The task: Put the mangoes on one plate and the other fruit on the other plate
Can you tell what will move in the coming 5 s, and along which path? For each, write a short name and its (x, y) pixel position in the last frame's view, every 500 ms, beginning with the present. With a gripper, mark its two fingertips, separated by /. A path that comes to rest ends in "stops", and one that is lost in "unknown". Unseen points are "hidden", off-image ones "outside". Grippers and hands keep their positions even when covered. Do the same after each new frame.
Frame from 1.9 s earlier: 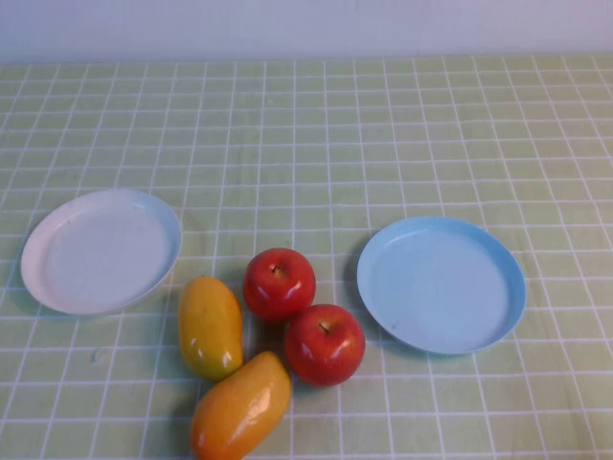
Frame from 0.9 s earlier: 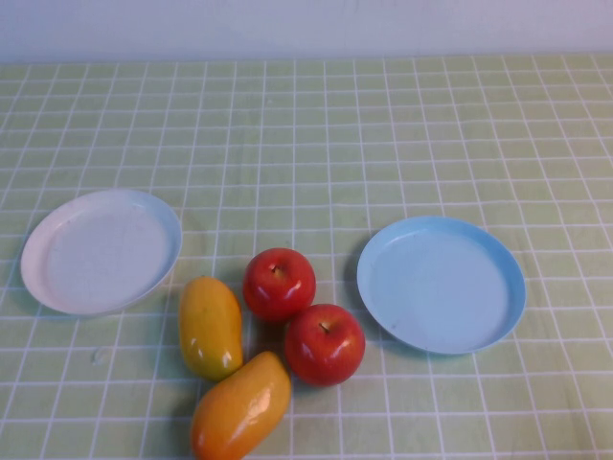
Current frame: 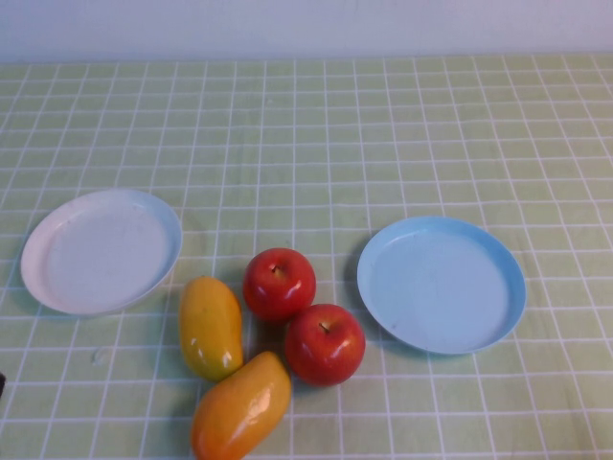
red apple: (279, 285) (279, 285) (279, 285) (279, 285) (279, 285) (279, 283) (276, 284) (275, 285) (204, 269) (116, 249) (62, 232)
robot's left gripper: outside (55, 290)/(55, 290) (175, 225)/(175, 225) (255, 248)/(278, 267) (259, 240)/(313, 267) (254, 248)/(309, 272) (253, 259)/(309, 281) (254, 261)/(309, 283) (185, 203)/(237, 223) (26, 186)/(87, 196) (36, 222)/(92, 232)

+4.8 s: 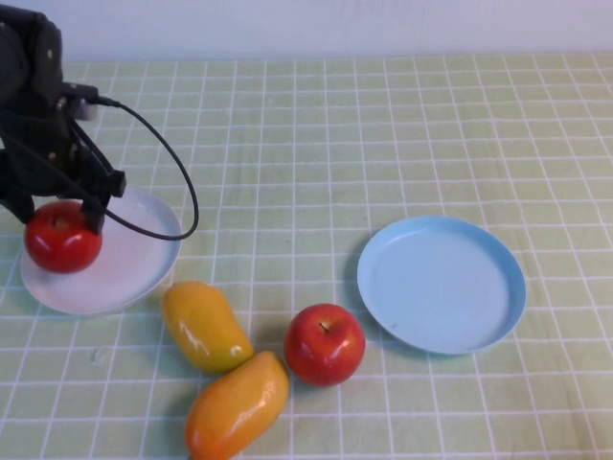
red apple: (63, 237) (60, 226) (56, 215) (65, 219) (83, 232) (100, 245) (108, 220) (108, 210) (121, 216) (121, 237) (121, 259)
white plate: (102, 251) (102, 251) (102, 251) (111, 250) (127, 249) (142, 248) stops
robot's left gripper: (35, 216)/(92, 225) (28, 218)/(90, 232) (27, 189)/(93, 201) (46, 200)/(110, 211) (45, 226)/(108, 240) (83, 227)/(142, 241) (79, 197)/(140, 208) (88, 167)/(141, 191) (86, 183)/(145, 199) (122, 221)/(172, 238) (92, 244)/(148, 245)

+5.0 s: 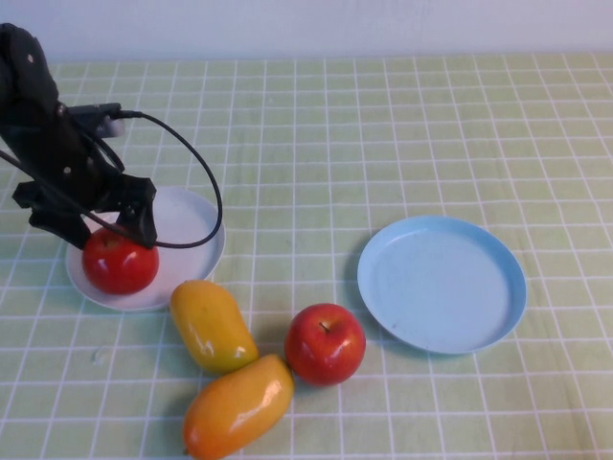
red apple: (121, 259) (106, 247) (92, 235) (92, 235) (92, 235) (92, 235) (92, 235) hidden hidden hidden hidden
robot's left gripper: (92, 244)/(148, 245) (92, 218)/(148, 220) (90, 200)/(143, 209) (94, 129)/(155, 151) (164, 213)/(224, 247) (279, 250)/(296, 273) (313, 280)/(351, 341) (305, 300)/(349, 353) (299, 302)/(349, 347) (310, 315)/(361, 357) (309, 315)/(359, 357)

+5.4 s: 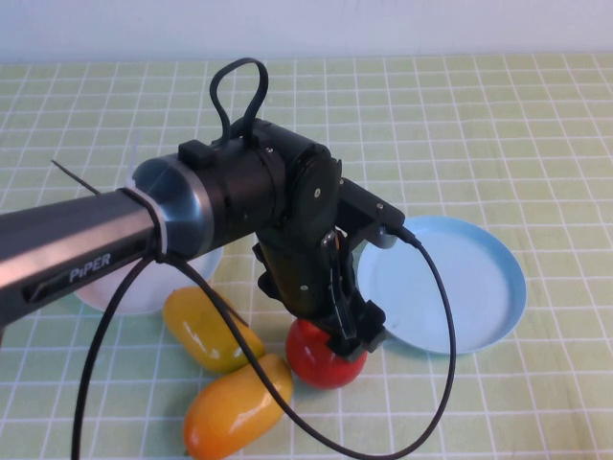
red apple: (327, 348) (246, 276) (165, 205) (173, 217) (182, 228) (184, 235) stops
robot's left gripper: (313, 318)/(355, 354) (243, 213)/(286, 252) (147, 178)/(190, 208) (147, 192)/(197, 224) (133, 141)/(192, 180) (88, 213)/(90, 214) (19, 282)/(19, 282) outside outside outside outside

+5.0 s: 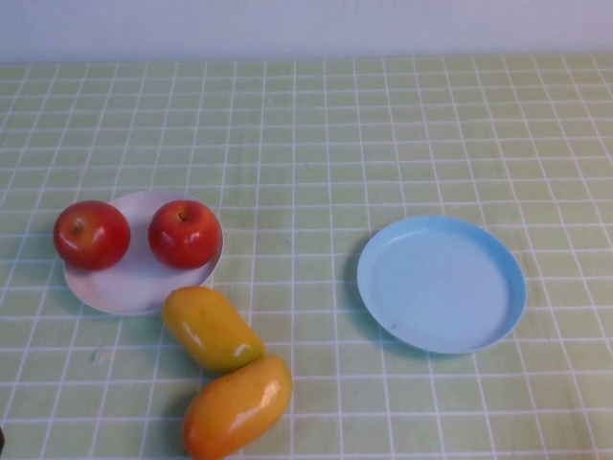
orange mango: (238, 406) (238, 406) (238, 406) (238, 406) (238, 406) (238, 406) (235, 405) (230, 403) (230, 409) (281, 268) (426, 257)
robot's right gripper: outside outside outside outside (515, 315)/(515, 315) (315, 370)/(312, 355) (270, 411)/(238, 345) (258, 417)/(223, 358) (261, 434)/(230, 383) (283, 309)/(295, 250) (406, 287)/(452, 265)

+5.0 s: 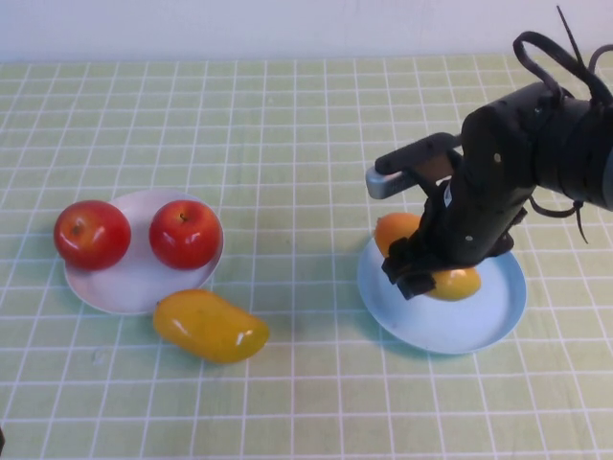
yellow mango: (210, 326) (210, 326) (210, 326) (210, 326) (220, 303) (237, 264) (318, 243) (461, 249) (461, 269) (462, 281) (463, 287)
orange mango: (426, 257) (425, 292) (408, 296) stops
robot's right gripper: (406, 287)/(452, 265) (398, 305)/(457, 284) (296, 279)/(347, 229) (187, 359)/(214, 294) (194, 360)/(215, 299) (202, 354)/(220, 307) (324, 225)/(372, 198) (433, 255)/(487, 242) (434, 281)/(491, 268) (467, 242)/(521, 230) (573, 259)/(575, 258)

